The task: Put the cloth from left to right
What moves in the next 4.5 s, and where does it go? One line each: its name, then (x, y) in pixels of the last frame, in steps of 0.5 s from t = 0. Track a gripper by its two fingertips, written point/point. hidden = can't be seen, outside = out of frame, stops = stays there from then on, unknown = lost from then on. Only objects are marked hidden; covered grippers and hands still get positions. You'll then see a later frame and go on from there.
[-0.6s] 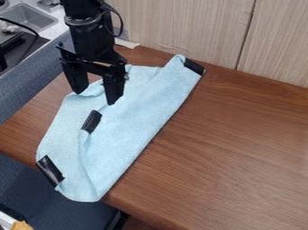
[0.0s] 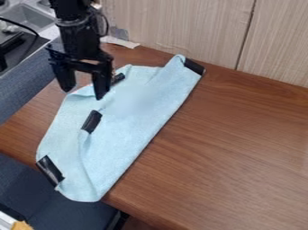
light blue cloth: (115, 123) (115, 123) (115, 123) (115, 123) (115, 123) (116, 121) (123, 123) (129, 127) (129, 131) (124, 131)
black robot gripper: (67, 91)/(99, 99) (63, 92)/(94, 99) (60, 94)/(90, 98) (65, 99)/(84, 102) (73, 101)/(78, 102) (82, 89)/(88, 90) (122, 92)/(128, 94) (151, 118)/(157, 120) (146, 140)/(152, 143) (140, 141)/(150, 144)

